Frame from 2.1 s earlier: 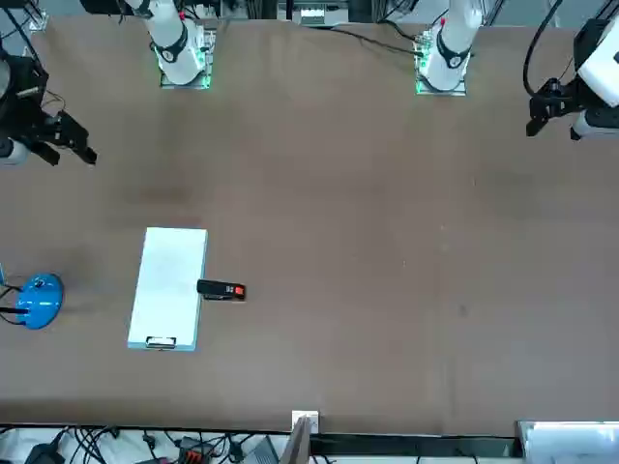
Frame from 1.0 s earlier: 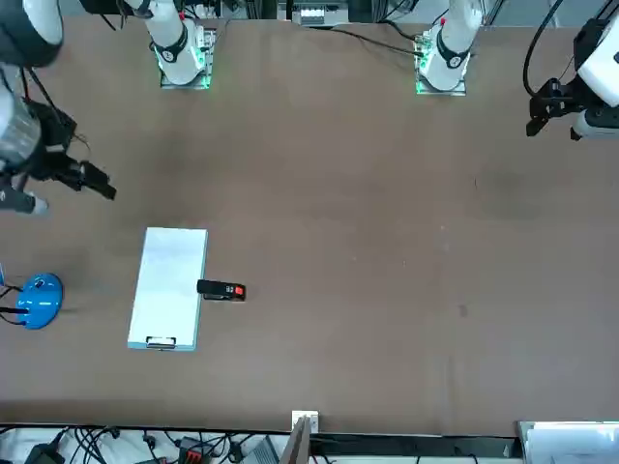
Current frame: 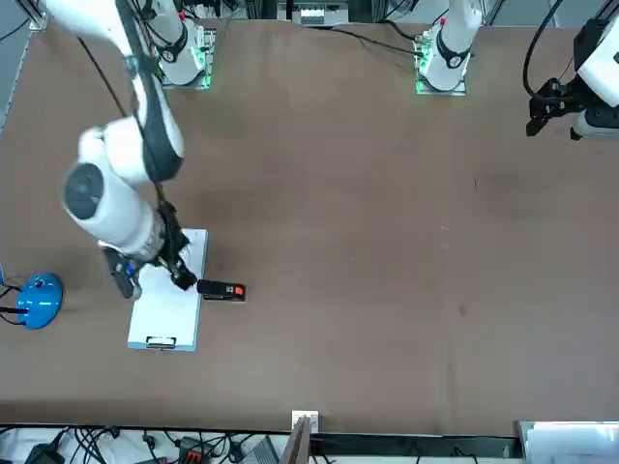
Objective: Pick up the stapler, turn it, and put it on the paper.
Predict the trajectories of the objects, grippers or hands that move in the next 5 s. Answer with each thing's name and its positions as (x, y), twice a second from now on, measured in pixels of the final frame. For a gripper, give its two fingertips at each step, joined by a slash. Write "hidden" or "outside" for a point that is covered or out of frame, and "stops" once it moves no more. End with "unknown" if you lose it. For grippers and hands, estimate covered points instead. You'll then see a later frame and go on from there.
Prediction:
black stapler with red tip: (221, 290) (221, 290) (221, 290) (221, 290) (221, 290) (221, 290) (221, 290) (221, 290) (221, 291) (210, 277) (186, 260)
left gripper: (188, 285)/(172, 265) (195, 310)/(193, 282) (198, 318)/(200, 287) (202, 320)/(206, 287) (206, 319)/(210, 286) (210, 318)/(214, 284) (211, 315)/(215, 283) (211, 312)/(215, 284) (212, 307)/(214, 284) (206, 295)/(200, 274) (182, 280)/(172, 263)

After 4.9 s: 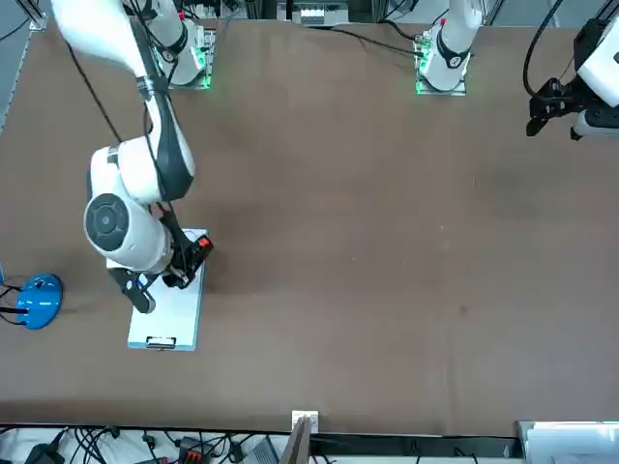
black stapler with red tip: (191, 261) (171, 258) (166, 270) (165, 277) stops
left gripper: (186, 282)/(177, 263) (171, 275)/(159, 265) (169, 277)/(156, 274) (169, 282)/(155, 278) (168, 283)/(155, 279) (168, 283)/(155, 279) (169, 282)/(156, 278) (170, 282)/(157, 278) (172, 277)/(147, 274) (155, 257)/(123, 256) (123, 229)/(87, 230)

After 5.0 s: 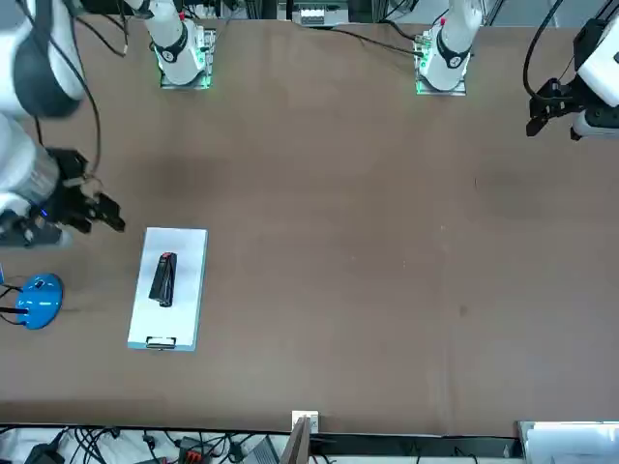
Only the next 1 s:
left gripper: (123, 229)/(87, 230) (96, 176)/(58, 178) (83, 144)/(45, 145)

